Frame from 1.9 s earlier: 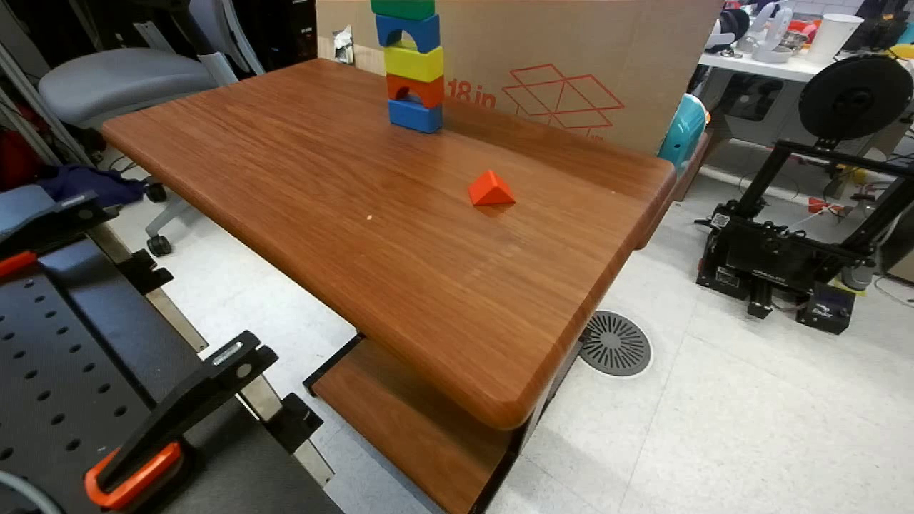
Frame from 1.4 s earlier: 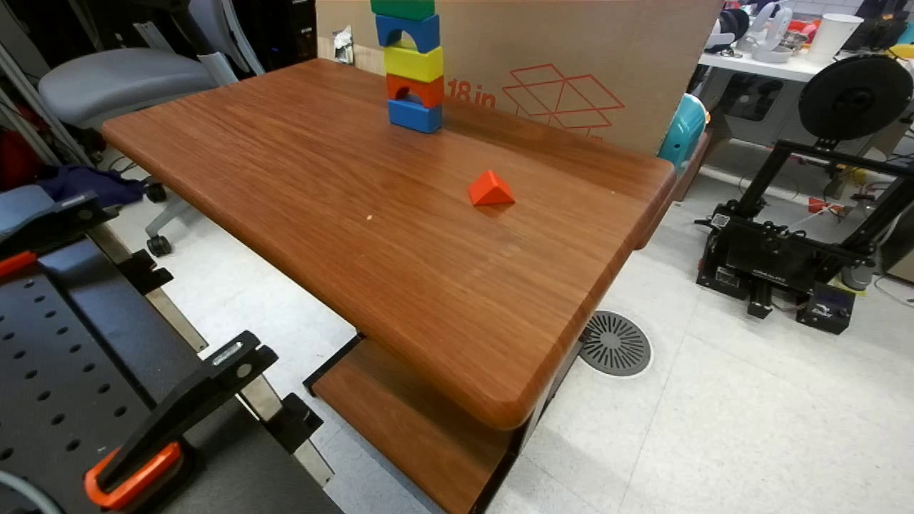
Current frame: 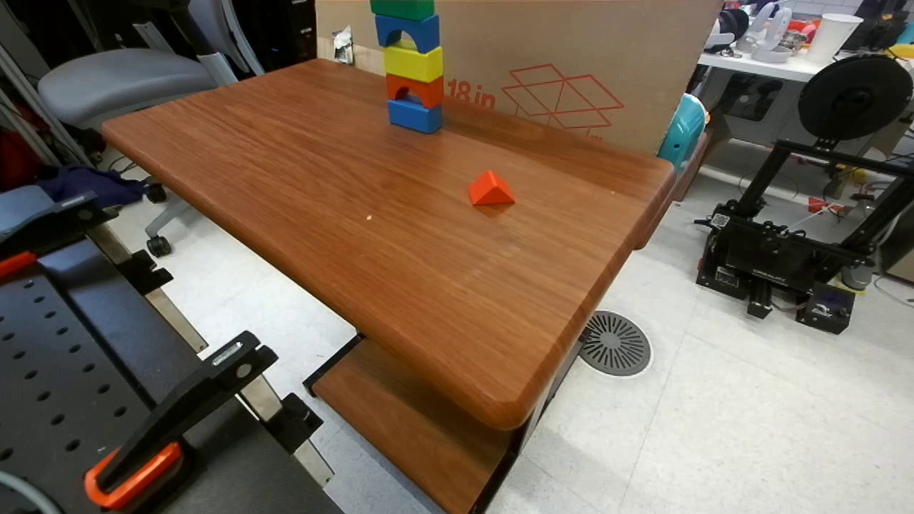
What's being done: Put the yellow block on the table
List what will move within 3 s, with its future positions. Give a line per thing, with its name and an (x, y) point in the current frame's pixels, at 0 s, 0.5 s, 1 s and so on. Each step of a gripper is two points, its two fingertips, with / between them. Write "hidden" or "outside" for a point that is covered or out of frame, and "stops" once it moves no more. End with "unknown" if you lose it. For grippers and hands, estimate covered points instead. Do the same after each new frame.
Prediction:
yellow cube: hidden (277, 16) (277, 77) (283, 99) (290, 115) (294, 123) (294, 123)
black robot gripper: outside (266, 17)/(294, 20) (267, 76)/(294, 80) (262, 85)/(306, 90) (257, 86)/(319, 92) (254, 87)/(326, 93) outside

